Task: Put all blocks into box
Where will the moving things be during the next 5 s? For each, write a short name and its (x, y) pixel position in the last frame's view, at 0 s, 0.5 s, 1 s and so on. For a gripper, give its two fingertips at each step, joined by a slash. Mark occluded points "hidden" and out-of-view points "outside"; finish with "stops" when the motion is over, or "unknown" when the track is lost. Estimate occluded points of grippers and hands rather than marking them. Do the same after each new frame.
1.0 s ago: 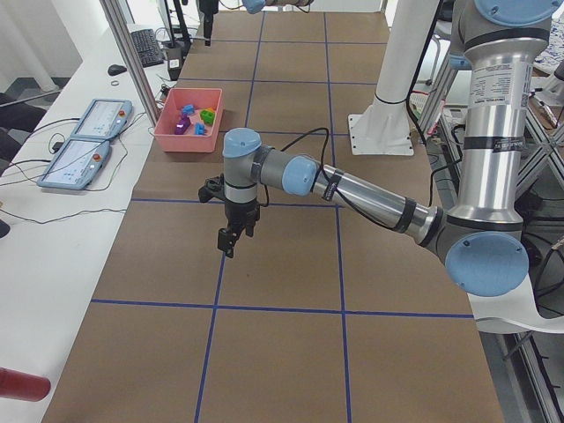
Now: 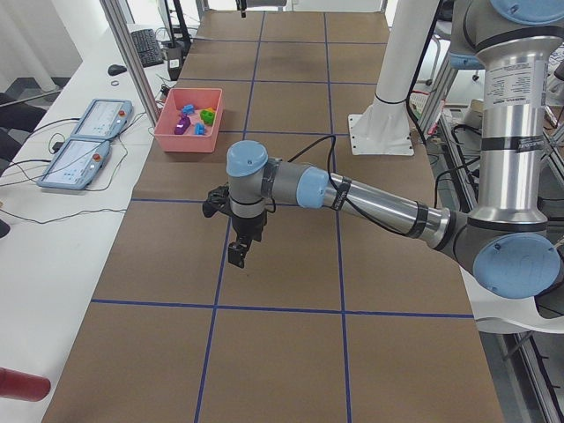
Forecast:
robot's left gripper: (240, 266)/(257, 242) (237, 276)/(252, 252) (245, 304)/(257, 276) (246, 296)/(256, 266) (234, 298)/(243, 267) stops
robot's right gripper: (244, 19)/(240, 12) (258, 17)/(254, 11) (266, 17)/(263, 11) (268, 18)/(266, 12) (271, 15)/(270, 10) (274, 13)/(274, 7) (275, 9)/(275, 3) stops

